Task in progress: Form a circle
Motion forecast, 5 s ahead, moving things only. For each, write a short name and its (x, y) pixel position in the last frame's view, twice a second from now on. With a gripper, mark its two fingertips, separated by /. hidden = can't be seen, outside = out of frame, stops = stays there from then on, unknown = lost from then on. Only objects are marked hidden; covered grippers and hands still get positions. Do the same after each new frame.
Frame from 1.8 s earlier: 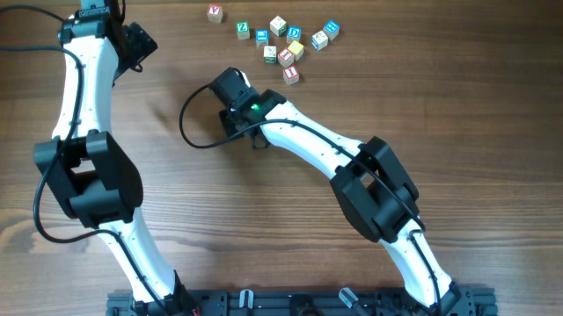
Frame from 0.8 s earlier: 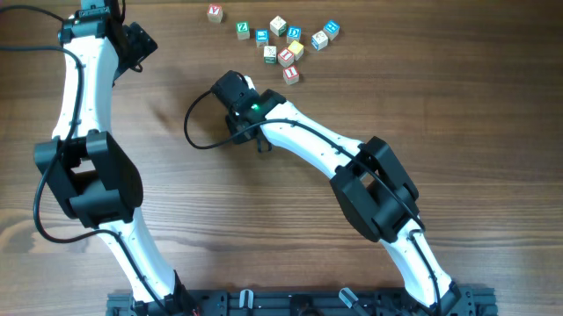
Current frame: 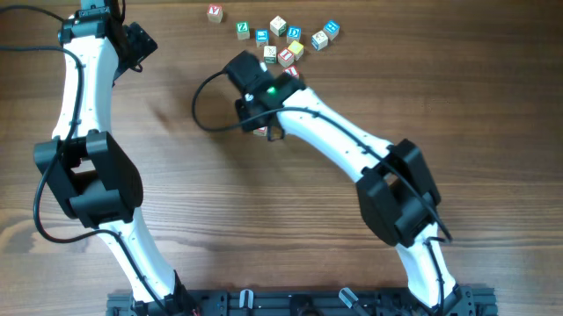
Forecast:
robot's right gripper: (257, 114)/(258, 114) (277, 131)/(277, 131) (275, 131)/(275, 131) (272, 129)/(272, 129) (271, 128)/(271, 128) (270, 127)/(271, 127) (271, 130)/(271, 129) (287, 124)/(288, 124) (299, 111)/(300, 111) (275, 60)/(300, 58) (279, 74)/(304, 69)

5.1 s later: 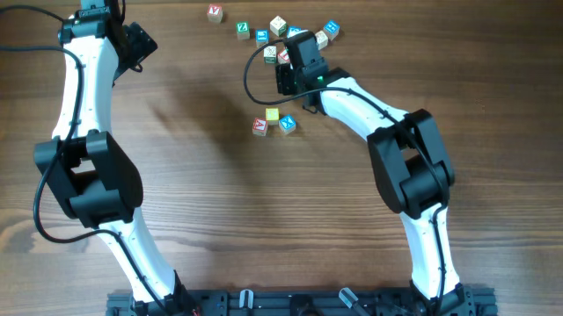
robot's right gripper: (281, 74)/(306, 69) (284, 74)/(302, 70) (288, 74)/(298, 72) (301, 84)/(313, 82) (266, 144)/(276, 143) (263, 160)/(274, 161) (267, 152)/(280, 154) (267, 154)/(279, 156) (268, 149)/(278, 151) (267, 142)/(277, 145) (265, 141)/(276, 143)

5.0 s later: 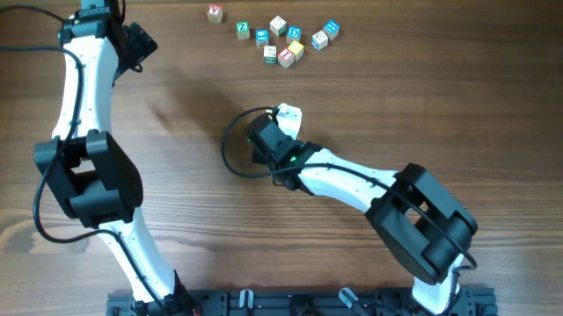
robot's right gripper: (265, 141)/(276, 143) (262, 141)/(279, 144) (264, 141)/(277, 143) (267, 140)/(277, 142) (266, 139)/(279, 142) (262, 137)/(280, 140) (279, 126)/(290, 128) (283, 150)/(283, 150) (277, 148)/(278, 148) (273, 149)/(274, 149) (296, 56)/(296, 56)

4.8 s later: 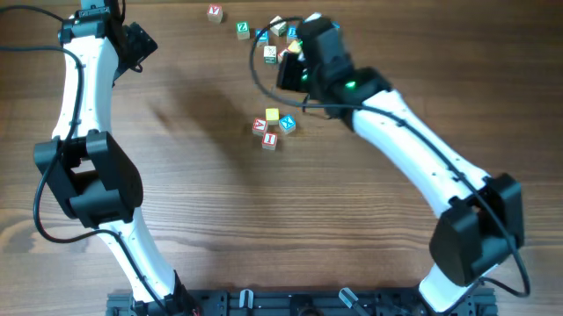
white picture block: hidden hidden hidden hidden (319, 40) hidden hidden hidden hidden hidden (329, 86)
robot's right gripper: (284, 67)/(285, 68) (295, 48)/(295, 48) (311, 62)/(312, 62) (316, 10)/(316, 11) (303, 11)/(341, 11) (325, 27)/(329, 27) (317, 38)/(329, 36) (314, 39)/(328, 36) (315, 42)/(325, 40) (319, 49)/(328, 47) (327, 89)/(338, 88)

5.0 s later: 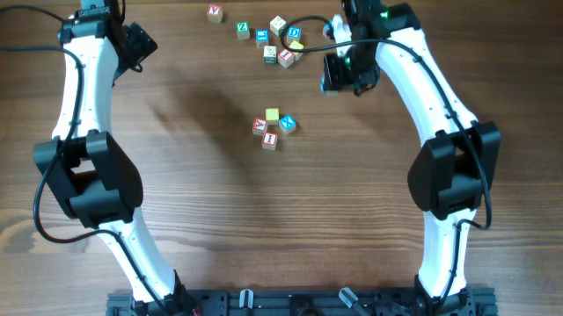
white picture block: (329, 86) (311, 135) (305, 153) (307, 151) (308, 149) (309, 145) (301, 142) (293, 139) stops
robot's right gripper: (327, 89)/(338, 88) (309, 159)/(319, 158) (294, 155)/(317, 154) (305, 153)/(317, 153) (312, 152)/(321, 152) (311, 147)/(316, 147) (294, 147)/(299, 147) (295, 150)/(300, 150) (306, 131)/(308, 131) (301, 134)/(302, 134) (300, 134)/(301, 135)

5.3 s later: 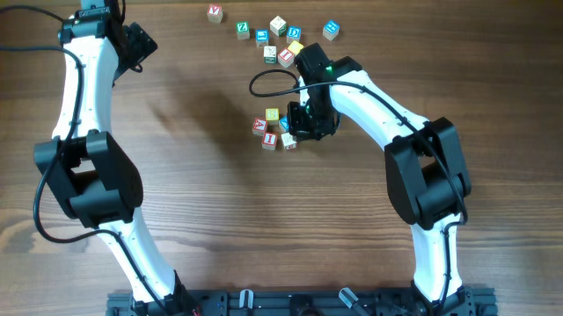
robot's right gripper: (295, 138)/(296, 138) (302, 139)/(302, 139) (303, 142)/(304, 142) (293, 155)/(293, 155) (293, 146)/(293, 146) (291, 153)/(292, 153) (289, 149)/(290, 149) (293, 147)/(293, 147) (292, 145)/(292, 145) (294, 144)/(294, 144) (298, 146)/(299, 146)

